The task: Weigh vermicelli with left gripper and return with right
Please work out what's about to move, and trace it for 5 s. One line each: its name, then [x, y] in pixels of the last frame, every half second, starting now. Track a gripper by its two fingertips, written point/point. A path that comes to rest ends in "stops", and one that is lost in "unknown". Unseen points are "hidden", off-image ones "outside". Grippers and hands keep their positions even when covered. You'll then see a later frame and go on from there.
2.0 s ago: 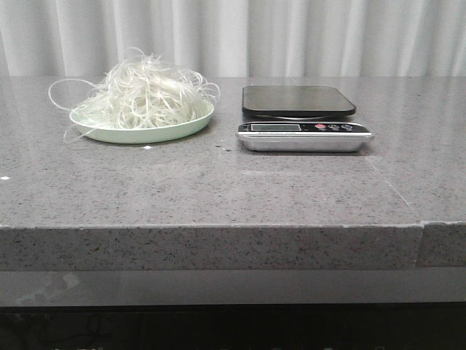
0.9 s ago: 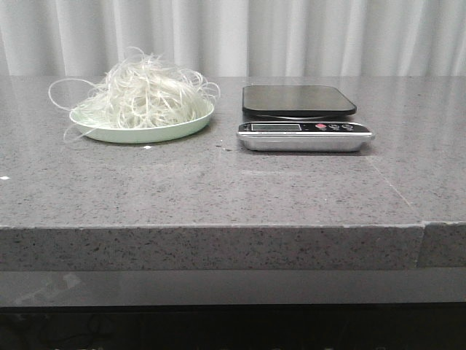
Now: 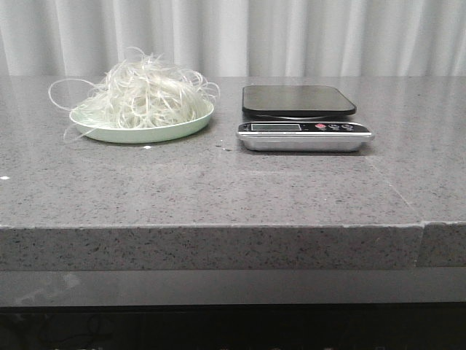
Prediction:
white vermicelli bundle: [146, 98] [146, 98] [146, 98] [146, 98] [146, 98] [146, 99] [146, 100] [146, 101] [143, 97] [105, 69] [201, 45]
left gripper: outside outside outside outside outside outside outside [116, 85]/[141, 83] [116, 81]/[129, 79] [98, 22]/[112, 21] outside

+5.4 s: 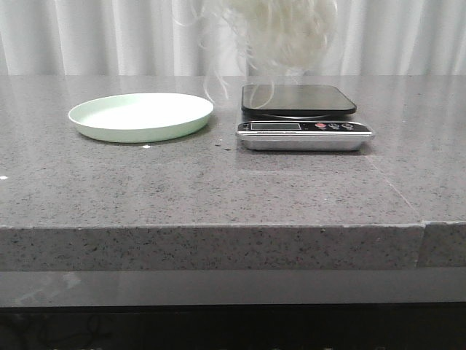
white vermicelli bundle: [279, 26] [291, 61] [280, 70] [280, 70] [280, 70] [280, 70] [280, 70] [280, 70] [280, 72] [280, 74] [267, 71]
left gripper: outside [288, 9]/[299, 9] [274, 5]/[313, 9] outside outside outside outside outside outside outside outside

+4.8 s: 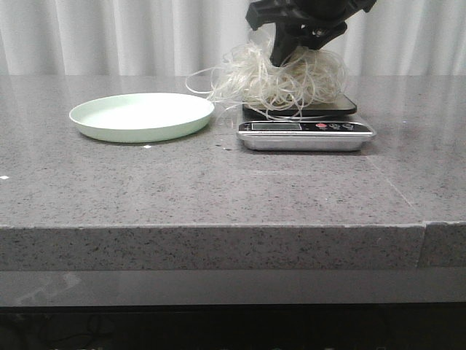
white vermicelli bundle: [280, 76] [217, 55] [140, 31] [149, 91] stops
right gripper: [277, 65]/[294, 61] outside outside [136, 63]/[167, 57] outside outside outside outside outside outside outside

